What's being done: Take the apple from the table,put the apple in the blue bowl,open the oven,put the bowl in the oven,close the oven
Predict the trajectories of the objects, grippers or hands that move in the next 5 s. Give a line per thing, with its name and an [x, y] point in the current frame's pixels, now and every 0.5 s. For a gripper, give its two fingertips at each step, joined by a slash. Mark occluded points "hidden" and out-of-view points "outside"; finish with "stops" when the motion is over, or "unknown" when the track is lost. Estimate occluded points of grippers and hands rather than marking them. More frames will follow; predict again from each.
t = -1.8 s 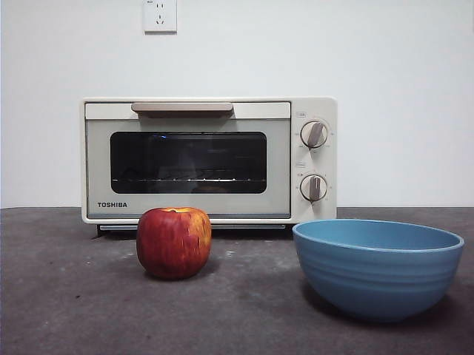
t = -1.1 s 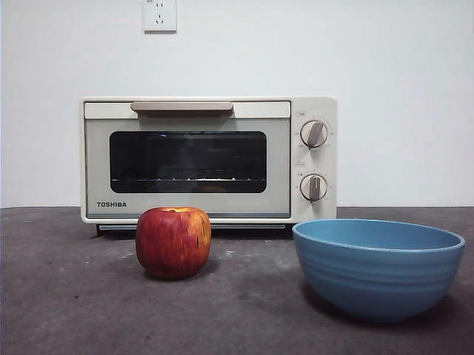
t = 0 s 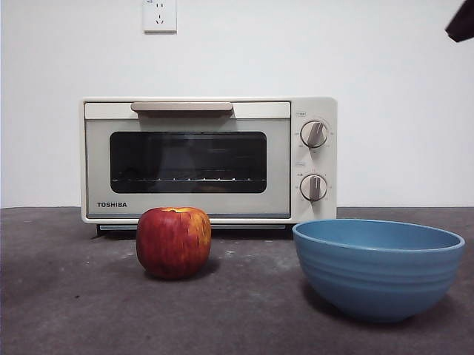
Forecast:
red apple: [174, 243] [174, 243] [174, 243] [174, 243] [174, 243] [174, 243] [179, 234] [269, 168] [346, 191] [363, 246] [361, 254]
right gripper: [422, 0]/[450, 35] [393, 3]/[430, 57] [360, 5]/[407, 77] [223, 55]/[284, 109] [147, 155]/[218, 176] [137, 235]/[211, 235] [146, 246]/[216, 238] [238, 178]/[311, 169] [316, 206]/[390, 195] [333, 251]/[401, 237] [395, 187]/[444, 179]

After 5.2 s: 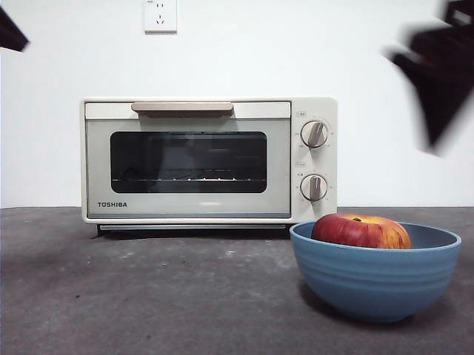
red apple: [361, 254] [361, 254] [361, 254] [361, 254] [361, 254] [362, 254] [362, 254] [361, 253] [284, 140] [227, 121] [220, 134]
blue bowl: [376, 269] [376, 269] [376, 269] [376, 269] [376, 269] [377, 269] [377, 269] [378, 271] [293, 159] [223, 138] [214, 148]
oven door with glass window: [188, 160] [188, 160] [188, 160] [187, 159] [173, 203] [169, 231] stops
left gripper: [24, 48]/[27, 44] [108, 56]/[112, 53] [148, 85]/[152, 83] [181, 104]/[186, 102] [155, 153]/[161, 150] [111, 71]/[117, 68] [16, 42]/[22, 37] outside outside outside outside
right gripper: [433, 149]/[473, 144] [470, 172]/[473, 173] [458, 167]/[473, 171] [451, 163]/[473, 170] [446, 162]/[473, 171] [431, 183]/[472, 194] [410, 239]/[465, 247] [420, 256]/[443, 259] [343, 156]/[353, 159] [268, 141]/[271, 144] [252, 153]/[255, 157]

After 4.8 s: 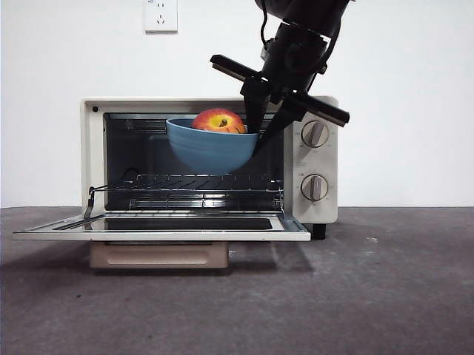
red apple: [218, 132] [223, 139] [227, 146] [223, 155] [223, 155] [223, 155] [223, 155] [223, 155] [224, 154] [228, 148] hidden
blue bowl: [212, 146] [217, 152] [223, 158] [218, 163] [218, 163] [218, 163] [218, 163] [218, 163] [220, 162] [223, 156] [222, 155]
oven door with glass window: [169, 231] [169, 231] [169, 231] [169, 231] [169, 231] [169, 231] [169, 231] [169, 231] [170, 228] [176, 202] [188, 164]
left gripper: outside outside outside outside outside [14, 46]/[18, 42] [32, 111]/[37, 107] [37, 187]/[42, 182] [46, 246]/[51, 242] [66, 225]/[69, 221] [95, 164]/[97, 161]
right gripper: [251, 151]/[253, 155] [254, 157]/[257, 161] [257, 163]/[260, 167] [246, 157]/[259, 164] [246, 125]/[262, 128] [273, 47]/[295, 52] [326, 13]/[349, 17] [398, 18]/[420, 22] [448, 0]/[467, 1] outside outside

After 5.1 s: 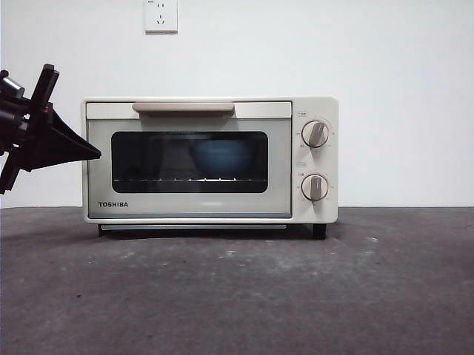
left gripper: [98, 157]/[100, 153] [87, 115]/[89, 111] [46, 52]/[49, 49] [14, 3]/[18, 0] [16, 5]/[20, 1] [16, 4]/[21, 1] outside outside outside outside outside

